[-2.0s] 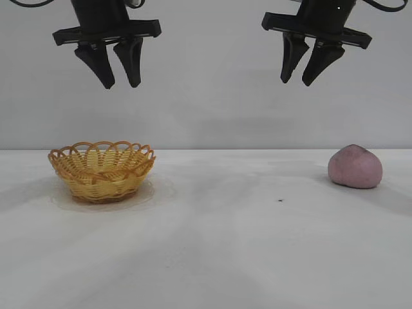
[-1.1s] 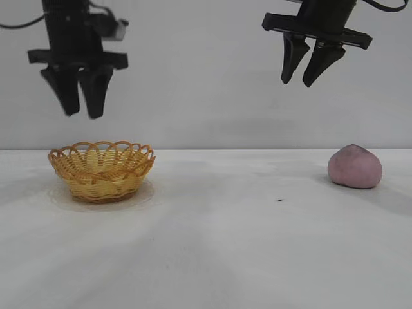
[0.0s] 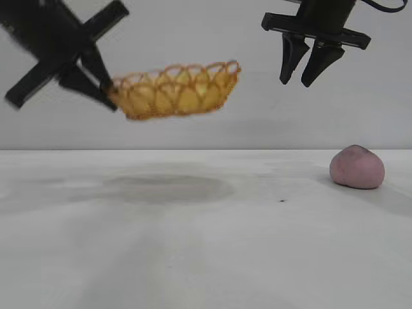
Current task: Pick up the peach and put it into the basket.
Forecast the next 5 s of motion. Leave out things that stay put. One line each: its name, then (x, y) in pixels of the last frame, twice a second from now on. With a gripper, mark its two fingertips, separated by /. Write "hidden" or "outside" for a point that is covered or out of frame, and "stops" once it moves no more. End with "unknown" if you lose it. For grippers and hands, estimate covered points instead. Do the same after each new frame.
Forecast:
yellow wicker basket: (174, 91) (177, 168) (178, 175) (179, 181) stops
pink peach: (355, 167) (355, 167) (355, 167) (355, 167) (355, 167) (355, 167) (355, 167) (355, 167) (354, 167) (350, 167) (189, 87)
robot's left gripper: (125, 105)/(125, 105) (120, 183)/(120, 183) (119, 201)/(145, 179) (33, 156)/(70, 141) outside outside stops
robot's right gripper: (285, 86)/(299, 88) (284, 86)/(298, 88) (284, 87)/(298, 89) (285, 88)/(299, 91) (296, 98)/(310, 101) (296, 98)/(310, 101) (297, 99)/(311, 101) (299, 100)/(313, 102) (333, 111)/(348, 111) (346, 168)/(349, 168) (190, 68)/(190, 68)

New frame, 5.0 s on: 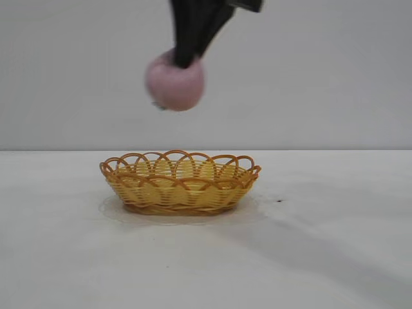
pink peach: (175, 80) (172, 168) (170, 170) (167, 172) stops
robot's right gripper: (180, 72)/(180, 72) (175, 163)/(175, 163) (198, 101)/(225, 103) (354, 133)/(383, 136) (402, 66)/outside outside stops

